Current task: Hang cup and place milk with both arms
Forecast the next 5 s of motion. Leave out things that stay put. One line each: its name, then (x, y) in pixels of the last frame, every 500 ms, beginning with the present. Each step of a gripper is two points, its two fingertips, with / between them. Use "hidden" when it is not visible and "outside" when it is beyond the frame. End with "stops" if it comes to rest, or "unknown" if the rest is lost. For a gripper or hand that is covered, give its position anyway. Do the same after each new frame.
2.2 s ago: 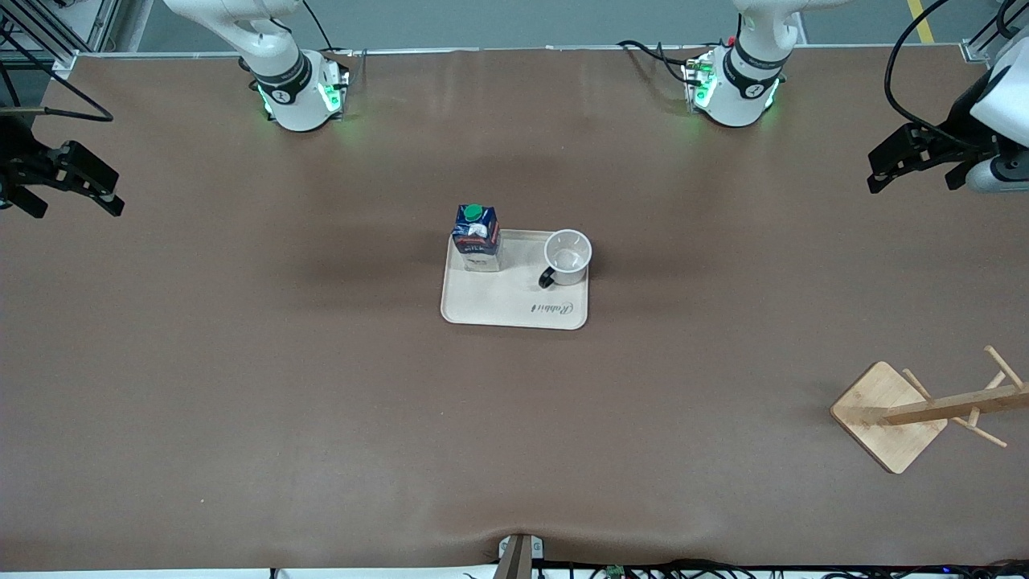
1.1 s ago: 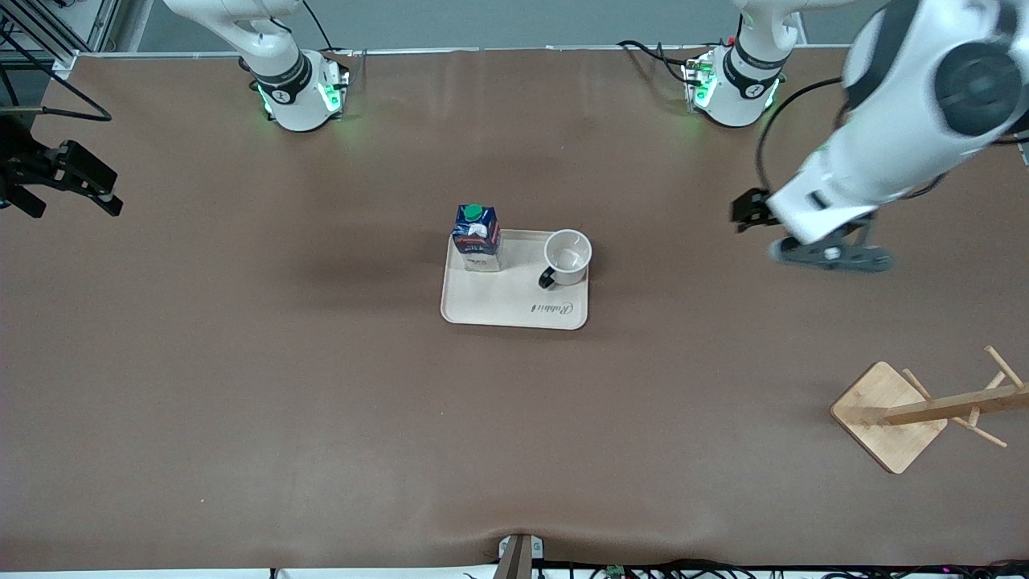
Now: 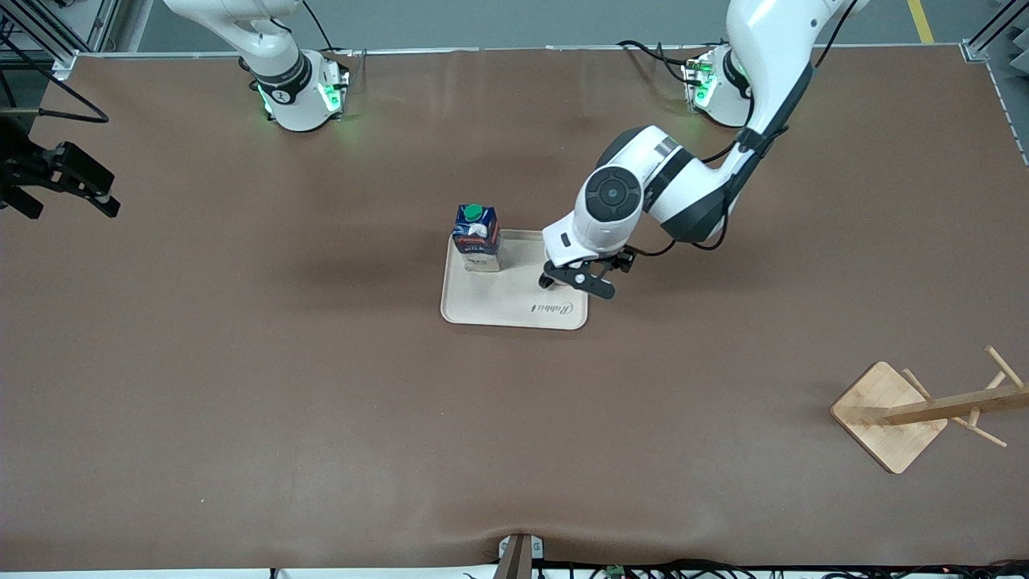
white smiley mug with black handle: (566, 257) (566, 258) (566, 262) (604, 285) (724, 295) (864, 293) (904, 293) (940, 303) (968, 316) (977, 330) (971, 354)
robot's left gripper: (571, 248)/(609, 264) (578, 258)/(594, 266) (585, 272)/(587, 273) (626, 294)/(629, 294) (765, 295)/(768, 296) (894, 299)/(898, 300) (939, 301)/(942, 302) (983, 304)/(986, 305) (1010, 324)/(1014, 325) (1009, 335)/(1013, 336) (1001, 341)/(1027, 348)
robot's right gripper: (43, 213)/(114, 212) (56, 240)/(123, 240) (46, 252)/(115, 253) (47, 254)/(117, 253) (69, 260)/(135, 260) (98, 260)/(164, 256) (133, 261)/(198, 254) (200, 283)/(258, 276) (263, 265)/(318, 265) (327, 246)/(380, 251) (419, 226)/(468, 235)

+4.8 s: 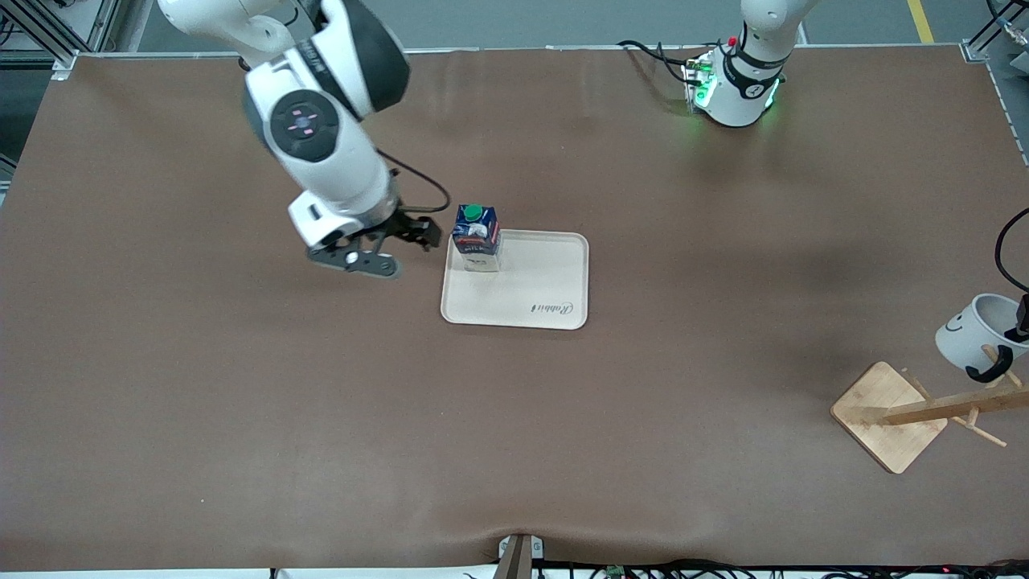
white smiley mug with black handle: (981, 336) (961, 373) (962, 373) (967, 363) (964, 370) stops
blue milk carton with green cap: (476, 236) (476, 236) (476, 236) (470, 238) (415, 252) (277, 285) (203, 301) stops
robot's left gripper: (1011, 340)/(1016, 341) (991, 343)/outside (969, 311)/(1027, 314) (937, 282)/(999, 280) (911, 275)/(973, 271) (903, 273)/(966, 270) (902, 269)/(968, 267) (881, 236)/(952, 235) (865, 201)/(936, 201) (869, 182)/(941, 182) (867, 183)/(939, 183)
robot's right gripper: (375, 235)/(426, 245) (438, 225)/(485, 236) (448, 226)/(493, 238) (453, 228)/(484, 236) (390, 236)/(419, 249) (218, 282)/(246, 292) (163, 298)/(191, 307) (168, 297)/(195, 305) (162, 297)/(201, 306) (128, 311)/(177, 319) (91, 300)/(146, 305)

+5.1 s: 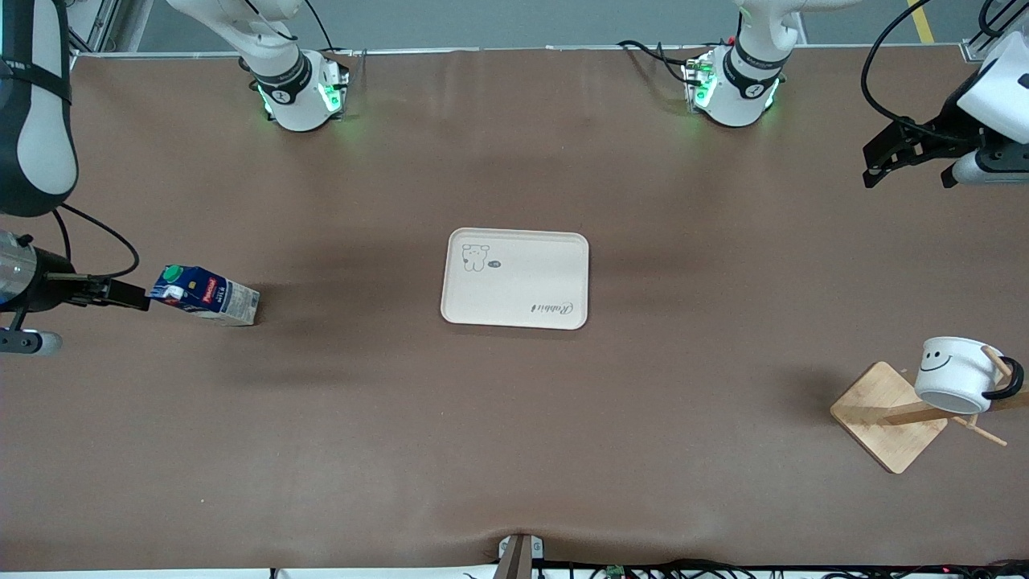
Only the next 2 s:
robot's right gripper: (87, 299)/(144, 303) (28, 218)/(96, 223) (50, 204)/(113, 211) (39, 208)/(101, 220) (26, 207)/(90, 219)

